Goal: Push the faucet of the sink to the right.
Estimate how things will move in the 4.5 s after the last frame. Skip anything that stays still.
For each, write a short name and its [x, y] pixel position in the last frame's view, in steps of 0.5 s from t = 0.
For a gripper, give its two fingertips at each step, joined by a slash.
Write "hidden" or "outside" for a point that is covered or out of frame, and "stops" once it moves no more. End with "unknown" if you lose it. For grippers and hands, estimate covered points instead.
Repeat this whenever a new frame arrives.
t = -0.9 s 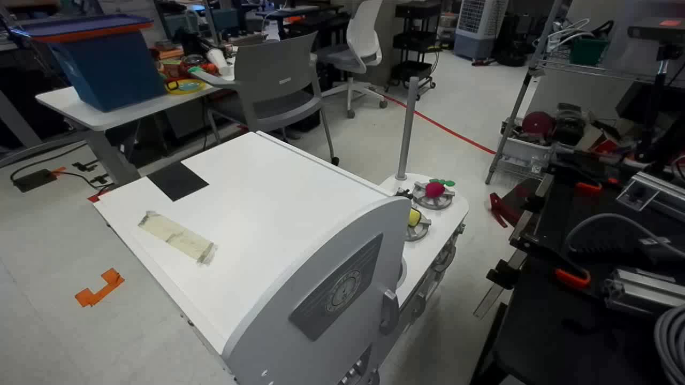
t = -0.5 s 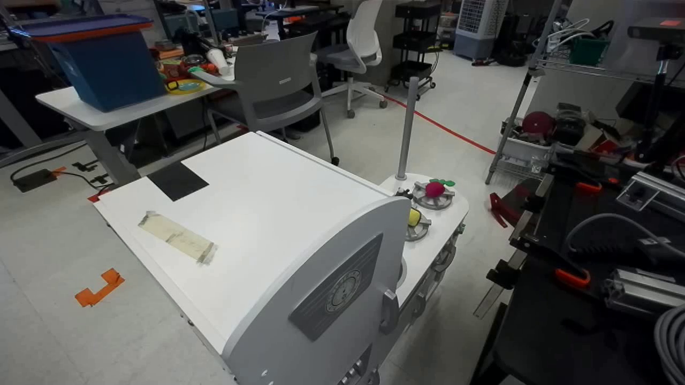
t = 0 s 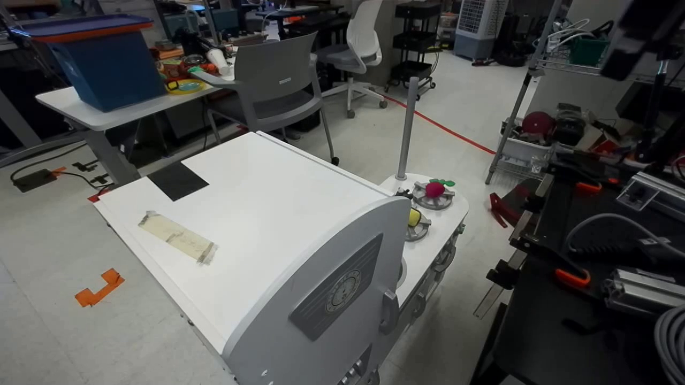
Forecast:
gripper: [646, 48]/[613, 73] [513, 90]/[470, 105] [458, 136]/[418, 150] [403, 184]/[368, 197] [375, 209]/[343, 223] [368, 212]/[338, 226] [377, 220]/[347, 235] [387, 205]/[357, 218] [409, 175]/[379, 183] [428, 162]/[396, 173]

